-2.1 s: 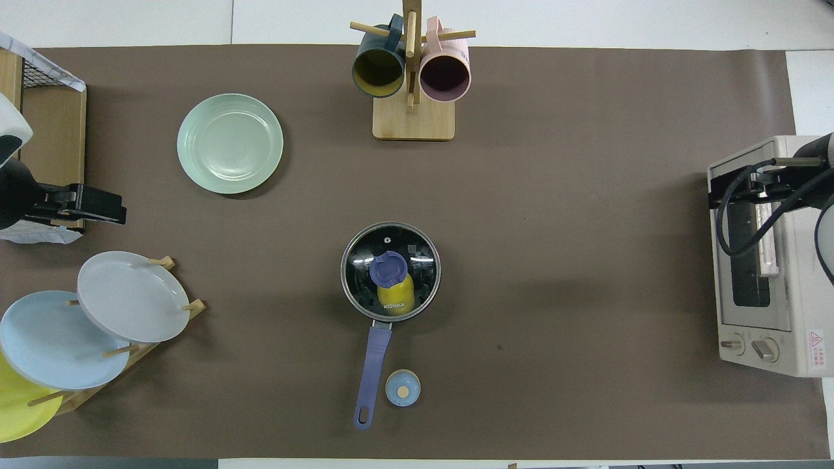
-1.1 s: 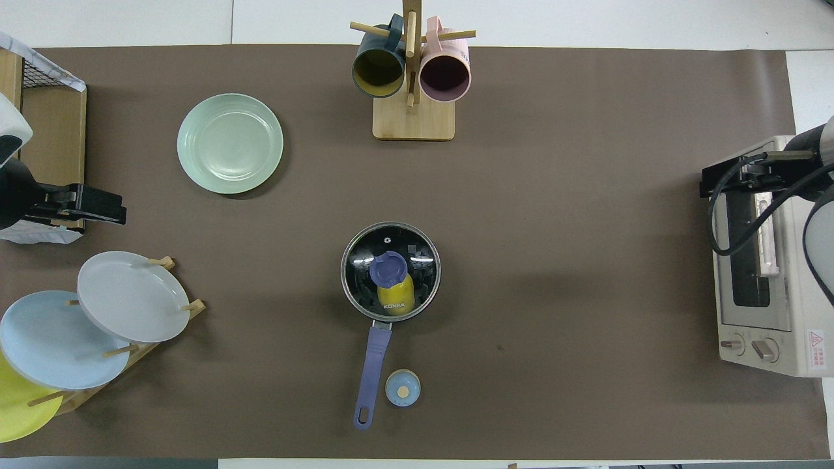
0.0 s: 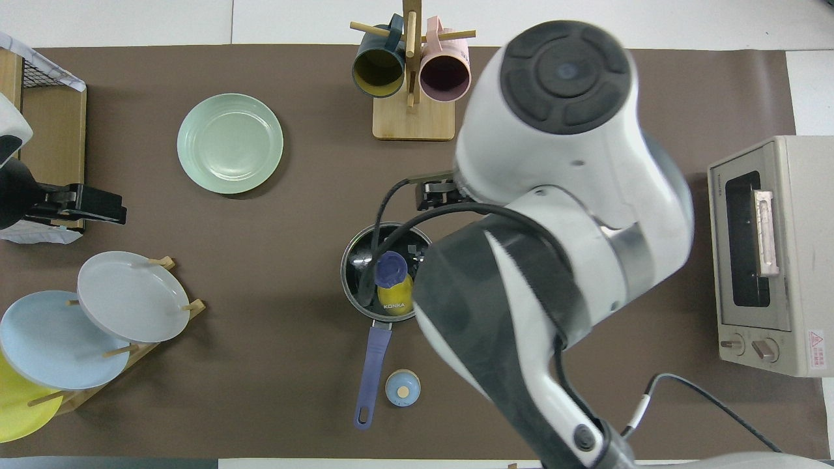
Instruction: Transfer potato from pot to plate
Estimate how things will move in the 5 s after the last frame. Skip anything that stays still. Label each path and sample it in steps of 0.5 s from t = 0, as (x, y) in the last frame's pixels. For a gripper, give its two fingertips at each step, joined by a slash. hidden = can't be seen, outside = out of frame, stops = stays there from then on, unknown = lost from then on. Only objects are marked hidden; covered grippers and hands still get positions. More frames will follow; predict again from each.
glass lid with blue knob: (391, 271) (391, 271) (391, 271) (391, 271) (391, 271) (391, 271) (394, 268) (433, 238) (540, 177) (609, 175) (620, 186)
robot's left gripper: (116, 213)/(45, 214) (116, 213)/(45, 214) (116, 213)/(45, 214) (116, 213)/(45, 214) (116, 213)/(45, 214) (116, 213)/(45, 214) (116, 213)/(45, 214) (121, 215)/(51, 215) (173, 208)/(101, 211) (306, 230)/(240, 244) (386, 233)/(334, 252)
robot's right gripper: (510, 197)/(444, 204) (409, 222)/(348, 227) (402, 238)/(348, 244) (407, 260)/(356, 270) (409, 262)/(361, 271) (405, 262)/(367, 269) (404, 259)/(369, 265) (437, 220)/(399, 226) (577, 160)/(540, 169) (626, 161)/(593, 173) (644, 170)/(612, 182)

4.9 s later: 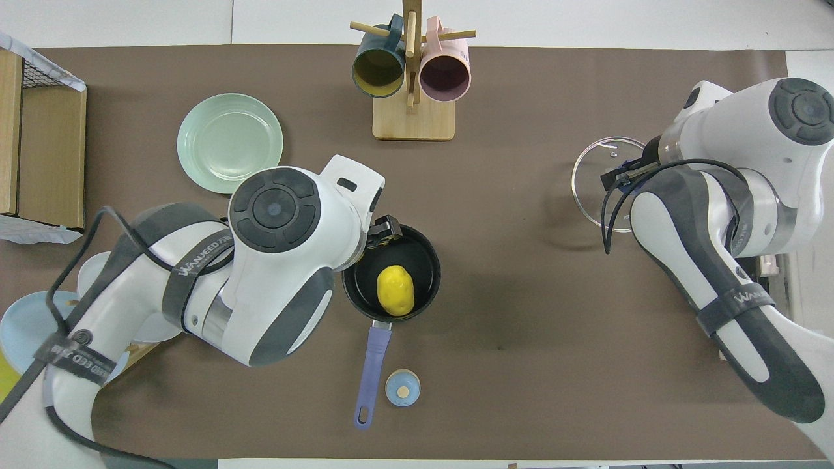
yellow potato: (395, 289) (395, 289) (395, 289) (395, 289) hidden hidden (380, 273) (308, 217) (220, 156) (224, 149) (228, 151)
robot's left gripper: (382, 235)/(329, 252) (408, 245)/(362, 265) (413, 266)/(367, 283) (416, 277)/(372, 295) (421, 281)/(380, 299) (415, 284)/(386, 295) (399, 270)/(368, 282) (318, 201)/(282, 215) (225, 144)/(191, 153) (235, 144)/(205, 148) (241, 148)/(203, 152)
robot's right gripper: (641, 169)/(609, 181) (648, 176)/(619, 187) (645, 184)/(617, 195) (642, 186)/(614, 197) (650, 182)/(609, 197) (697, 175)/(646, 185) (756, 197)/(694, 204) (770, 208)/(702, 212) (780, 213)/(712, 216) (787, 216)/(718, 218) (807, 217)/(736, 217)

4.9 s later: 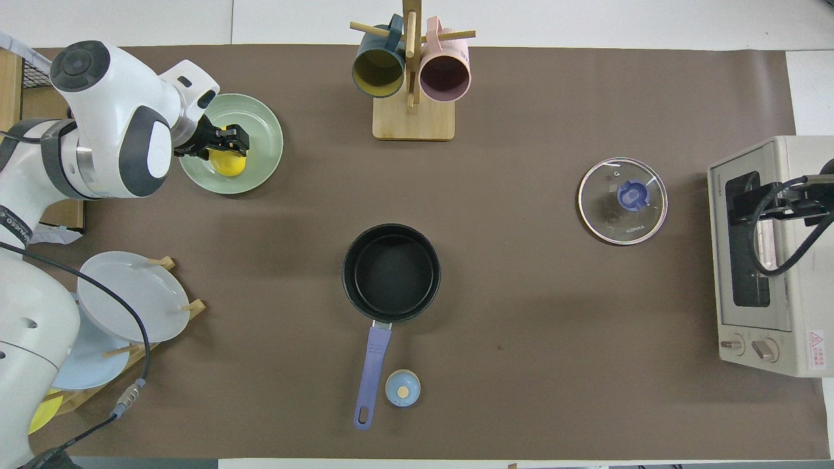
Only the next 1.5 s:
robot's left gripper: (240, 149)/(206, 152) (195, 121)/(142, 128) (84, 165)/(11, 173) (90, 234)/(17, 240)

